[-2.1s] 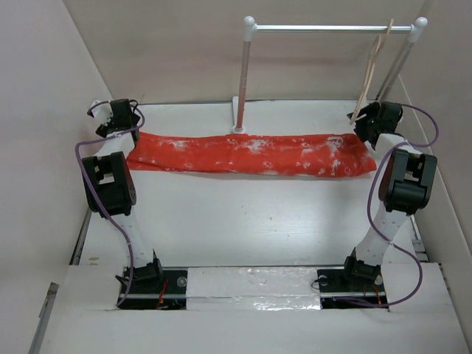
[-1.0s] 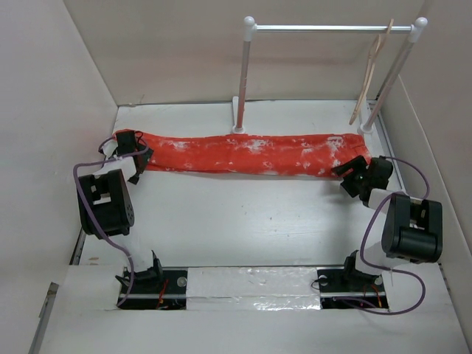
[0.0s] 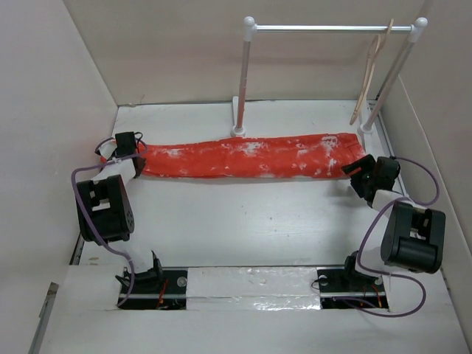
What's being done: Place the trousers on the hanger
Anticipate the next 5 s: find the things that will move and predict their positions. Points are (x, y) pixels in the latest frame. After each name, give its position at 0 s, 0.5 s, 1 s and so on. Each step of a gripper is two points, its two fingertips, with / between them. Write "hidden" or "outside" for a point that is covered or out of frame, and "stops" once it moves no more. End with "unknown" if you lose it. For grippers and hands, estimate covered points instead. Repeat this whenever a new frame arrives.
red and white trousers: (243, 157) (247, 165) (248, 185) (245, 197) (237, 196) (230, 195) (236, 193) (255, 184) (251, 195) (236, 195) (221, 204)
beige clothes hanger: (371, 72) (371, 72) (371, 72) (371, 72) (371, 72) (371, 72) (371, 72) (395, 80) (383, 72) stops
robot's left gripper: (136, 171)/(138, 169) (136, 174)/(137, 172) (132, 189)/(134, 186) (143, 174)/(147, 169) (226, 193)/(228, 192) (220, 209)/(222, 208) (245, 215)/(247, 215) (287, 222)/(290, 221) (252, 187)/(272, 185) (182, 169)/(196, 163) (150, 182)/(163, 172)
robot's right gripper: (343, 167)/(351, 182) (349, 174)/(349, 174) (372, 194)/(374, 198) (372, 201)/(378, 222) (368, 196)/(368, 196) (348, 165)/(348, 165) (347, 145)/(347, 145) (340, 119)/(340, 119) (290, 125)/(290, 125) (220, 128)/(220, 128) (164, 206)/(182, 197)

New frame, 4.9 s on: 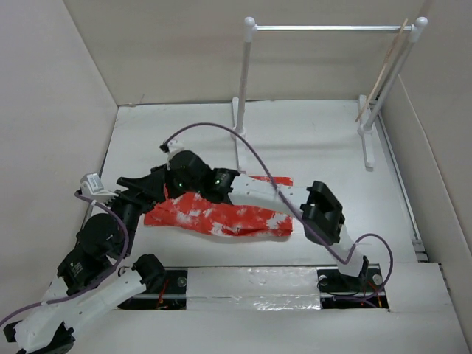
robot's left gripper: (151, 179)/(164, 170) (191, 187)/(208, 179) (232, 209)/(249, 208) (249, 232)/(259, 232) (244, 218)/(258, 218) (224, 190)/(238, 188) (239, 176)/(241, 177) (235, 178)/(247, 180) stops
robot's right gripper: (151, 191)/(167, 184) (255, 185)/(255, 185) (290, 192)/(296, 194) (284, 175)/(284, 175) (278, 188)/(280, 188) (290, 207)/(290, 207) (350, 113)/(350, 113) (405, 83)/(430, 95) (396, 104)/(400, 105) (385, 102)/(392, 104) (377, 96)/(378, 97)

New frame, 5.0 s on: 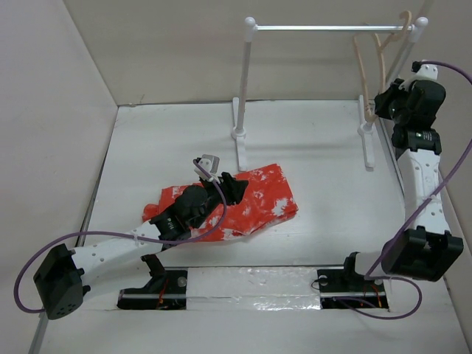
red and white trousers: (222, 206) (222, 206) (222, 206) (222, 206) (222, 206) (222, 206) (222, 206) (222, 206) (222, 206) (222, 206) (234, 202)
beige clothes hanger: (375, 69) (360, 91) (339, 117) (309, 157) (299, 162) (302, 163) (300, 177) (290, 197) (285, 190) stops
robot's left gripper: (236, 178)/(247, 180) (235, 179)/(250, 182) (239, 180)/(254, 185) (277, 154)/(298, 159) (302, 135)/(324, 140) (306, 137)/(309, 138) (291, 152)/(294, 151) (280, 175)/(283, 174) (268, 171)/(271, 170) (265, 173)/(267, 172) (263, 175)/(265, 174)
robot's right gripper: (377, 96)/(378, 97) (365, 116)/(366, 117) (346, 139)/(346, 140) (318, 183)/(319, 183) (310, 191)/(311, 191) (309, 192)/(310, 192) (304, 193)/(318, 194) (301, 187)/(303, 187) (288, 189)/(296, 189) (277, 184)/(285, 184) (292, 182)/(292, 182)

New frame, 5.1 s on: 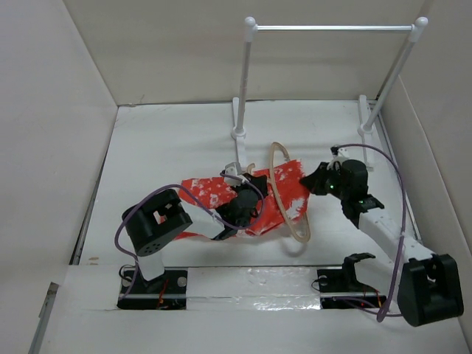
red and white trousers: (236, 201) (260, 195) (265, 193) (267, 195) (267, 196) (266, 196) (270, 194) (273, 185) (274, 175) (299, 142) (319, 109)
beige clothes hanger: (284, 190) (269, 199) (264, 200) (261, 199) (258, 197) (259, 191) (262, 187) (271, 172) (283, 160) (308, 121) (326, 88)
robot's left gripper: (263, 176)/(265, 175) (251, 184)/(254, 184) (248, 184)/(250, 183) (246, 178)/(249, 178) (250, 175)/(253, 175) (254, 168)/(258, 168) (257, 164)/(261, 164) (261, 146)/(274, 148) (206, 130)/(230, 129) (197, 172)/(220, 171) (198, 172)/(220, 172)
robot's right gripper: (302, 179)/(302, 179) (331, 178)/(331, 178) (332, 178)/(332, 178) (339, 173)/(339, 173) (330, 173)/(342, 180) (265, 195)/(277, 193) (243, 201)/(249, 201) (246, 192)/(247, 192) (267, 167)/(268, 168) (303, 106)/(303, 107) (313, 82)/(314, 84)

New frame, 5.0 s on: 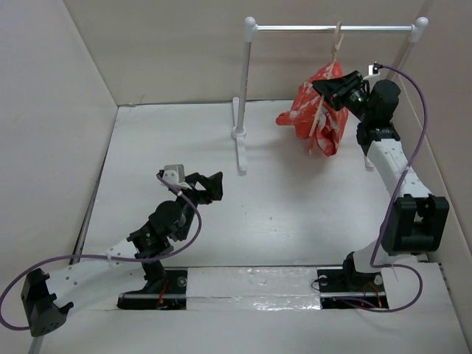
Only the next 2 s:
red and white trousers: (319, 109) (335, 102) (325, 105) (322, 102) (327, 103)
beige clothes hanger: (326, 88) (335, 83) (334, 85) (336, 83) (340, 83)
robot's right gripper: (313, 82)/(314, 84) (323, 72)/(323, 74) (327, 73)/(328, 80) (347, 82)/(357, 93) (328, 174)/(346, 172)

